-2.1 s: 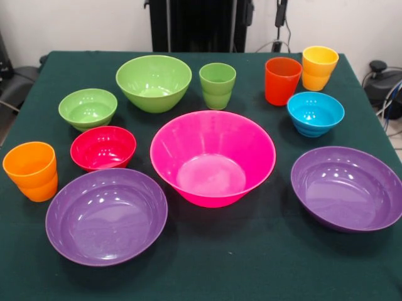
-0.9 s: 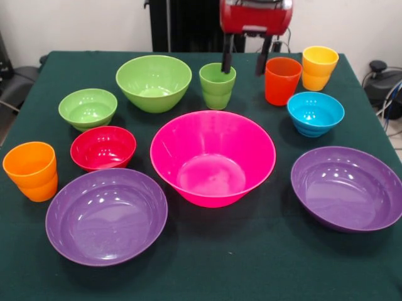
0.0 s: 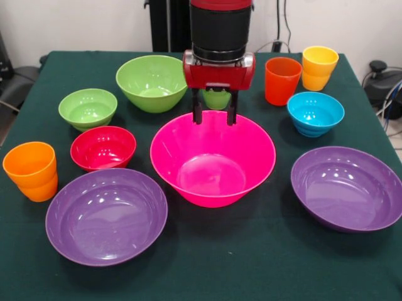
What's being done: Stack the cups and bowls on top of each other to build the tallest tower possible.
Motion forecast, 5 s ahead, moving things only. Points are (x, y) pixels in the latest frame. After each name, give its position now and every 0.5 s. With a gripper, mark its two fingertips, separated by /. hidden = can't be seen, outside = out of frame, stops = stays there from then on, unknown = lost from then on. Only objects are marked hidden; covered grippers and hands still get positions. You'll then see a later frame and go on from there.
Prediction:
gripper: (229, 130)/(204, 129) (245, 139)/(219, 139) (255, 138)/(230, 139) (259, 136)/(233, 137) (266, 113)/(238, 110) (264, 96)/(236, 91) (250, 93)/(223, 87) (246, 85)/(220, 78) (245, 81)/(221, 73) (240, 74)/(219, 65) (242, 71)/(221, 61)

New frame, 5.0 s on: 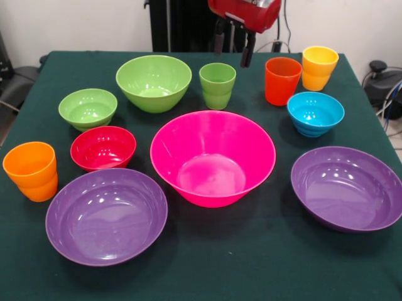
gripper: (242, 71)/(221, 60) (244, 68)/(226, 57) (243, 71)/(225, 60) (242, 70)/(225, 60) (242, 75)/(225, 64) (231, 97)/(215, 86) (236, 99)/(220, 89) (241, 95)/(225, 85) (240, 97)/(224, 86) stops

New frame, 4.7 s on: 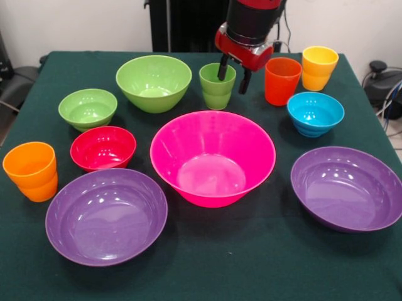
green cup: (217, 85) (217, 85) (217, 85) (217, 84) (218, 80) (218, 79) (217, 75) (219, 62) (211, 55) (200, 57) (197, 60)
gripper: (239, 97)/(224, 87) (238, 99)/(223, 88) (236, 101)/(222, 90) (235, 103)/(221, 92) (232, 105)/(222, 97) (226, 103)/(226, 103) (226, 99)/(226, 99) (231, 85)/(231, 85) (223, 78)/(223, 78) (208, 82)/(208, 82) (208, 83)/(208, 83)

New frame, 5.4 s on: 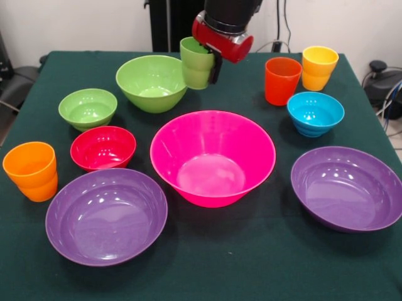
green cup: (197, 62) (196, 68) (198, 78) (203, 94) (201, 113) hidden hidden hidden (208, 109) (202, 105) (195, 112)
large pink bowl: (213, 158) (213, 158) (213, 158) (213, 156) (208, 140) (207, 125) (210, 119) (209, 123) (198, 147) (197, 154) (197, 154)
gripper: (209, 87)/(209, 87) (208, 92)/(208, 92) (210, 102)/(210, 102) (217, 118)/(217, 118) (217, 143)/(217, 143) (215, 152)/(215, 152) (220, 151)/(220, 151) (222, 150)/(222, 150) (221, 132)/(221, 132) (216, 131)/(216, 131) (209, 137)/(209, 137)

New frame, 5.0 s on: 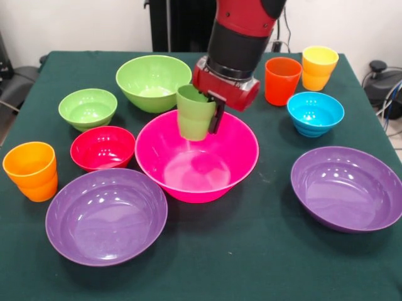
green cup: (195, 112) (185, 120) (187, 132) (188, 132) stops
large pink bowl: (197, 154) (193, 146) (192, 143) stops
gripper: (208, 138)/(208, 138) (198, 144)/(198, 144) (208, 151)/(190, 140) (207, 154)/(189, 144) (221, 140)/(203, 130) (236, 126)/(216, 115) (256, 114)/(236, 104) (263, 109)/(244, 98) (262, 102)/(246, 91) (266, 90)/(250, 79) (271, 75)/(255, 63)

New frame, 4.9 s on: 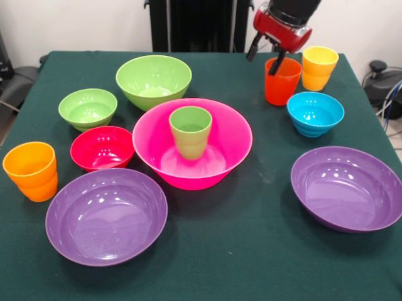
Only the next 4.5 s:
gripper: (269, 78)/(253, 66) (280, 71)/(265, 58) (288, 76)/(274, 63) (304, 79)/(289, 67) (308, 87)/(292, 74) (299, 103)/(283, 92) (296, 110)/(281, 99) (307, 107)/(290, 96) (308, 98)/(292, 86) (294, 86)/(280, 74)

